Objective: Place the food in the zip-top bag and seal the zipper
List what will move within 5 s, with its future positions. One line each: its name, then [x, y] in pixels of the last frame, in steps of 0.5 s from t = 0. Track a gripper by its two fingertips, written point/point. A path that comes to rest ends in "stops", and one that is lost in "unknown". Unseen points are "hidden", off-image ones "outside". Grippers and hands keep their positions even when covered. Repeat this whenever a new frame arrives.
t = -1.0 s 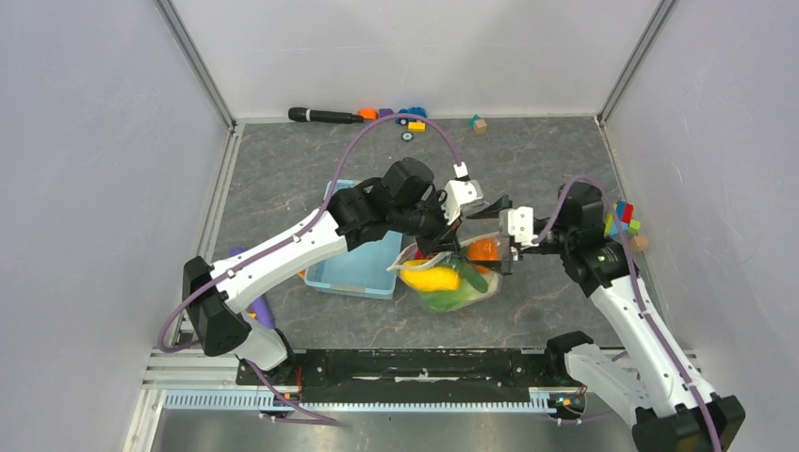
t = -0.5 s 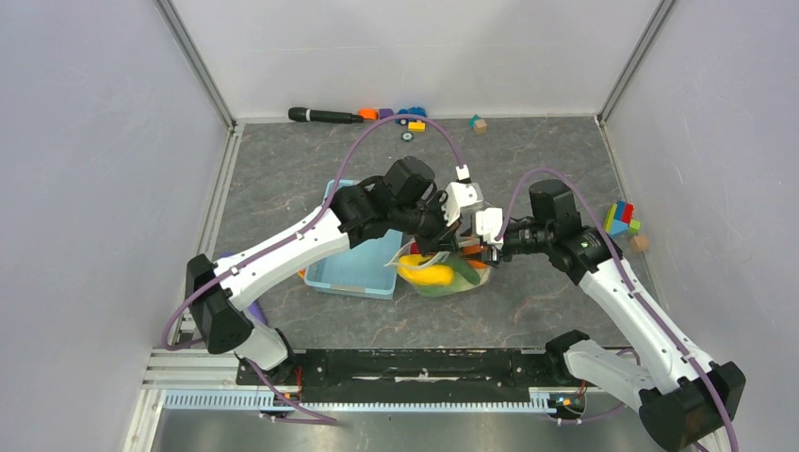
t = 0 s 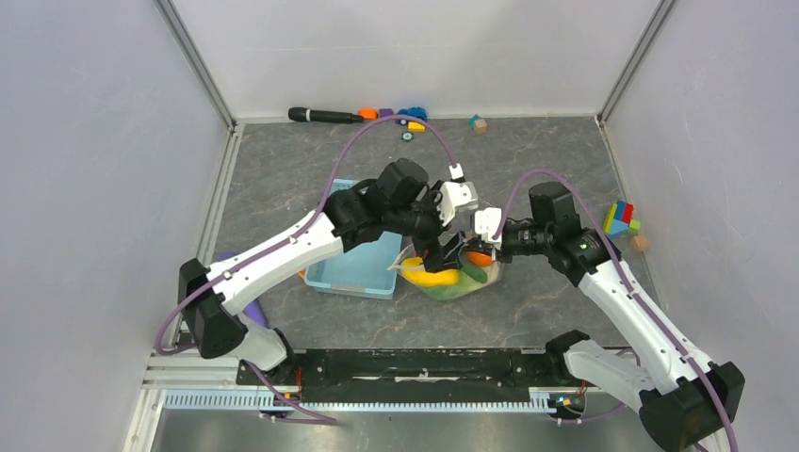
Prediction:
left gripper: [464, 246]/[434, 268] [452, 242]/[427, 268] [439, 238]/[420, 267] [426, 234]/[412, 266] [416, 230]/[404, 260] [446, 239]/[427, 254] [455, 242]/[442, 249] [460, 242]/[451, 248] [461, 243]/[455, 246] [460, 240]/[455, 243] [436, 244]/[431, 246]

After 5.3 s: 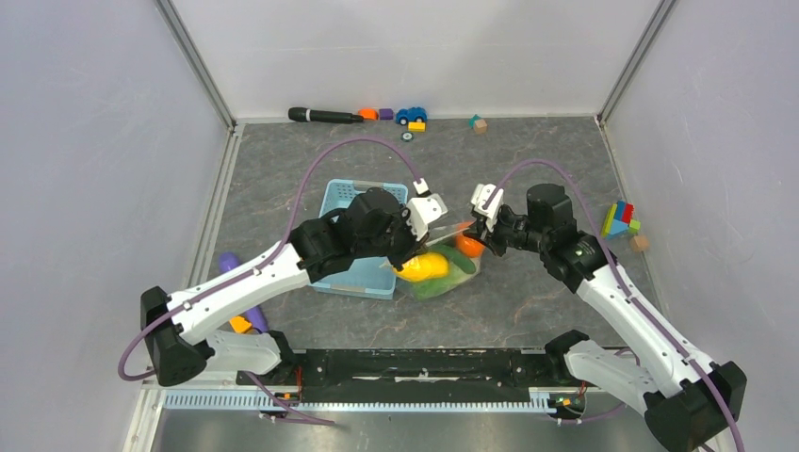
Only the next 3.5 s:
clear zip-top bag of toy food: [441, 262] [443, 258] [445, 255] [450, 248] [464, 227] [495, 197] [505, 200] [506, 201]
left gripper: [423, 246]/[418, 248] [405, 256]/[400, 260] [410, 254]/[398, 271] [403, 240]/[387, 274] [364, 204]/[361, 243] [342, 186]/[344, 221] [327, 183]/[334, 220] [311, 185]/[322, 222]
right gripper: [467, 227]/[468, 232] [474, 226]/[476, 231] [476, 225]/[477, 230] [480, 222]/[480, 227] [496, 210]/[494, 215] [534, 188]/[530, 201] [559, 170]/[551, 205] [579, 164]/[569, 202]

